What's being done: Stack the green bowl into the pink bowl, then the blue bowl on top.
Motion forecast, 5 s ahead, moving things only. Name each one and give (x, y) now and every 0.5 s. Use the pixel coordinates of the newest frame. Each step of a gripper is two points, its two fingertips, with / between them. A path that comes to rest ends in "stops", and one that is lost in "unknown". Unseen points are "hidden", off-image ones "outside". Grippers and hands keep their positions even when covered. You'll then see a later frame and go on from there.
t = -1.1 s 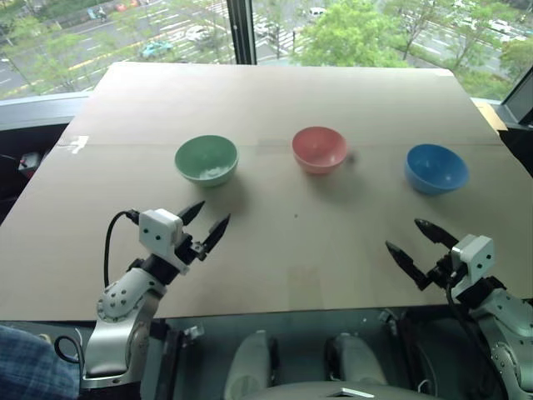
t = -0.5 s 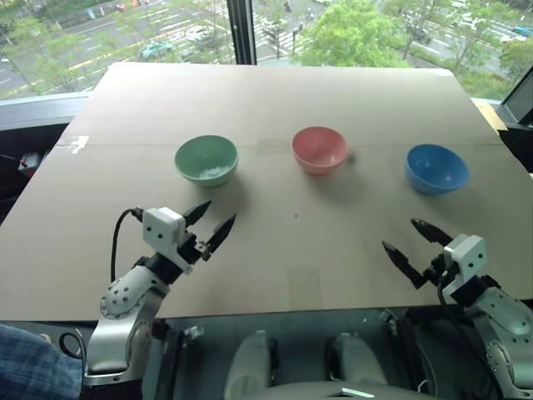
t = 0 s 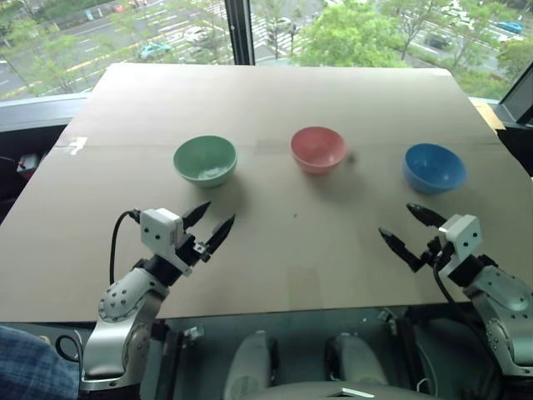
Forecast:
pink bowl: (319, 150) (317, 150) (315, 149) (313, 149) (313, 146) (302, 200) (300, 213) (303, 213) stops
green bowl: (206, 161) (203, 161) (200, 162) (198, 163) (194, 163) (198, 162) (199, 162) (203, 161) (204, 158) (206, 153) (215, 144)
left gripper: (211, 201)/(236, 213) (210, 203)/(235, 217) (212, 204)/(236, 220) (212, 202)/(238, 220) (218, 201)/(243, 220) (228, 199)/(251, 218) (233, 193)/(254, 213) (222, 171)/(243, 188) (211, 157)/(230, 174) (219, 161)/(233, 173) (230, 157)/(240, 166)
right gripper: (406, 204)/(378, 227) (366, 186)/(347, 214) (330, 167)/(318, 194) (307, 160)/(301, 182) (307, 162)/(301, 173) (300, 218)/(296, 235) (300, 208)/(298, 242) (342, 171)/(329, 215) (388, 164)/(370, 205) stops

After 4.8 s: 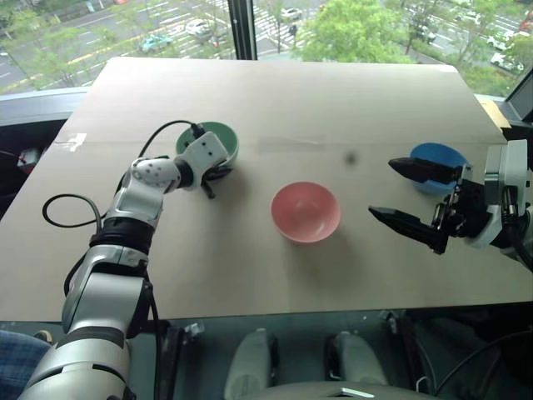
green bowl: (207, 148) (226, 139) (266, 173) (307, 207) (306, 207) (306, 207) (301, 207) (301, 208) (304, 208) stops
blue bowl: (440, 169) (442, 170) (442, 170) (441, 169) (440, 168) (439, 168) (434, 165) (398, 162) (354, 160) (309, 182) (308, 202)
left gripper: (223, 160)/(233, 169) (240, 152)/(251, 162) (285, 175)/(284, 195) (331, 198)/(316, 229) (284, 167)/(284, 203) (231, 158)/(236, 192) (207, 154)/(217, 189) (206, 155)/(216, 189) (209, 157)/(219, 191) (214, 153)/(222, 187) (217, 162)/(225, 195)
right gripper: (388, 162)/(368, 208) (388, 161)/(368, 207) (386, 161)/(366, 207) (383, 161)/(363, 207) (406, 161)/(382, 194) (427, 169)/(404, 194) (429, 173)/(420, 196) (395, 176)/(387, 196) (354, 179)/(343, 197) (306, 181)/(300, 212) (340, 158)/(325, 195)

